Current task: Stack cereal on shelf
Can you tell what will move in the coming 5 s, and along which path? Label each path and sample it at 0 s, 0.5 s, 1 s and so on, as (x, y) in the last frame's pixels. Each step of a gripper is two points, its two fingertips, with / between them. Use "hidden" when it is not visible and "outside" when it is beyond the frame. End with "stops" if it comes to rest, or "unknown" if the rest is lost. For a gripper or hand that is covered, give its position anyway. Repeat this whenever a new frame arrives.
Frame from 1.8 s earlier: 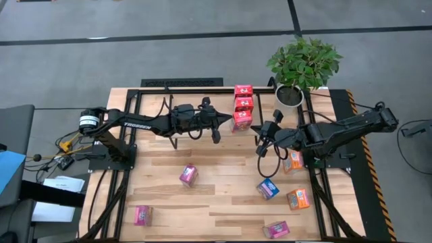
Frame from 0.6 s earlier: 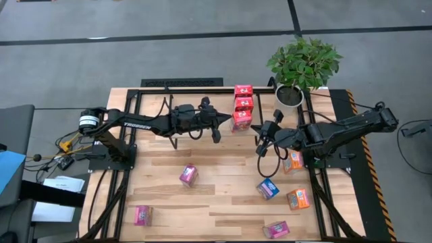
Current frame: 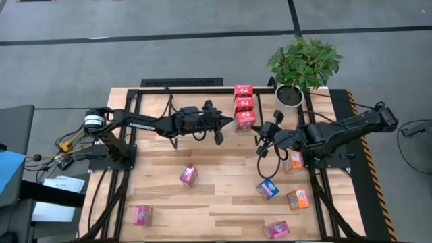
purple cereal box: (189, 175) (189, 175) (189, 175) (189, 175) (189, 175) (189, 175) (189, 176) (187, 177) (196, 141) (205, 121) (213, 101)
robot's left gripper: (233, 119)/(233, 119) (231, 118)/(231, 118) (201, 158)/(201, 161) (186, 168)/(186, 182) (183, 173)/(188, 185) (186, 166)/(193, 178) (186, 170)/(192, 179) (186, 175)/(188, 178) (195, 141)/(197, 146) (201, 100)/(201, 105) (214, 94)/(213, 99)
robot's right gripper: (251, 128)/(252, 127) (253, 129)/(253, 128) (257, 150)/(257, 148) (256, 152)/(258, 143) (255, 150)/(258, 141) stops

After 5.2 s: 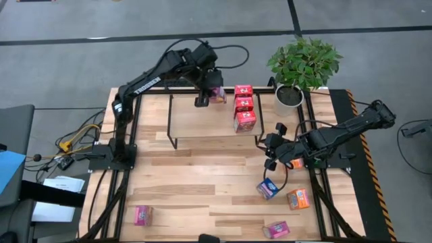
purple cereal box: (277, 230) (277, 230) (277, 230) (277, 230) (277, 230) (277, 230) (277, 230) (277, 230) (277, 230) (256, 232) (254, 233)
blue cereal box: (267, 189) (267, 189) (267, 189) (267, 189) (267, 189) (267, 189) (267, 189) (267, 189) (267, 189) (252, 170) (250, 168)
robot's left gripper: (216, 90)/(216, 95) (214, 90)/(213, 98) (217, 94)/(216, 101) (221, 90)/(220, 102) (222, 84)/(221, 99) (218, 90)/(216, 108) (203, 129)/(196, 148) (201, 133)/(195, 153) (200, 135)/(195, 154) (198, 135)/(193, 154) (194, 140)/(188, 158)
robot's right gripper: (257, 147)/(259, 142) (257, 147)/(259, 142) (257, 147)/(259, 142) (257, 147)/(259, 142) (257, 148)/(259, 142) (256, 159)/(257, 151) (267, 205)/(264, 193) (299, 224)/(298, 214) (285, 229)/(285, 227) (249, 200)/(249, 199) (269, 233)/(269, 233)

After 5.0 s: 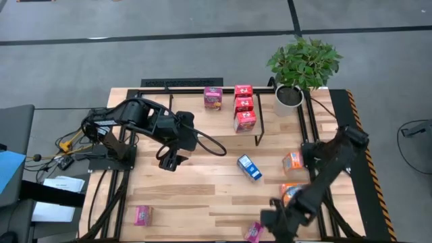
purple cereal box: (254, 233) (247, 234) (242, 235) (242, 235) (242, 235) (237, 222) (228, 208) (223, 202) (219, 198) stops
robot's left gripper: (194, 140)/(188, 158) (195, 140)/(189, 158) (195, 142)/(188, 160) (198, 144)/(192, 162) (198, 142)/(193, 160) (197, 143)/(192, 162) (195, 143)/(189, 161) (195, 142)/(188, 160) (197, 147)/(190, 165) (203, 169)/(198, 186) (212, 175)/(211, 193)
robot's right gripper: (269, 233)/(269, 233) (249, 223)/(249, 223) (246, 202)/(246, 202) outside outside (245, 239)/(245, 238) (238, 212)/(237, 211) (230, 197)/(230, 196) (257, 193)/(257, 191) (278, 203)/(279, 199) (245, 208)/(246, 202)

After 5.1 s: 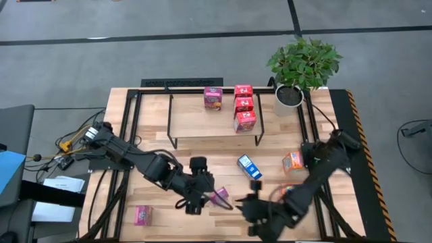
purple cereal box: (219, 197) (219, 197) (218, 194) (217, 190) (217, 188) (219, 189) (218, 189) (218, 189) (217, 188) (215, 180) (208, 125)
robot's left gripper: (213, 180)/(211, 199) (207, 185)/(205, 204) (208, 181)/(207, 200) (205, 175)/(205, 193) (210, 178)/(210, 195) (214, 181)/(215, 198) (213, 182)/(214, 199) (213, 183)/(214, 197) (213, 185)/(214, 194) (211, 176)/(211, 185) (201, 120)/(202, 130)
robot's right gripper: (236, 207)/(237, 201) (225, 214)/(225, 209) (217, 210)/(216, 205) (213, 202)/(213, 197) (216, 201)/(215, 196) (216, 202)/(215, 197) (216, 202)/(216, 197) (216, 202)/(215, 197) (219, 202)/(218, 197) (246, 187)/(246, 183) (250, 183)/(250, 179)

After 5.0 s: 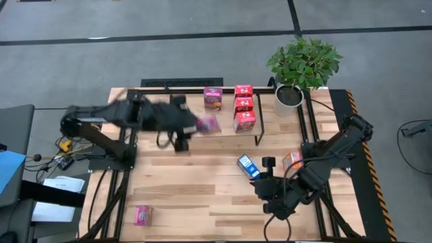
purple cereal box: (208, 125) (207, 111) (212, 110) stops
robot's left gripper: (201, 120)/(202, 130) (201, 102)/(201, 111) (207, 103)/(207, 111) (210, 104)/(209, 112) (208, 102)/(207, 111) (207, 102)/(207, 111) (207, 100)/(206, 113) (196, 98)/(196, 113) (174, 130)/(174, 144) (159, 164)/(162, 178) (142, 189)/(150, 201)
robot's right gripper: (250, 183)/(250, 179) (246, 173)/(246, 169) (246, 172)/(246, 169) (246, 172)/(246, 169) (246, 173)/(246, 169) (246, 173)/(246, 169) (246, 173)/(246, 170) (247, 173)/(247, 169) (255, 168)/(256, 165) (255, 169)/(258, 161) (251, 167)/(253, 161)

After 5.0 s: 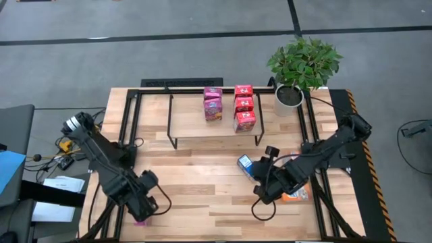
purple cereal box: (143, 215) (143, 215) (143, 215) (143, 215) (143, 215) hidden hidden (190, 153) (201, 129) (205, 126) (207, 124)
robot's left gripper: (142, 189)/(150, 201) (134, 204)/(146, 211) (136, 209)/(150, 214) (138, 214)/(152, 218) (137, 209)/(150, 214) (141, 208)/(146, 210) (163, 190)/(166, 195) (187, 146)/(189, 153) (195, 120)/(195, 127) (202, 119)/(201, 126) (206, 116)/(205, 123)

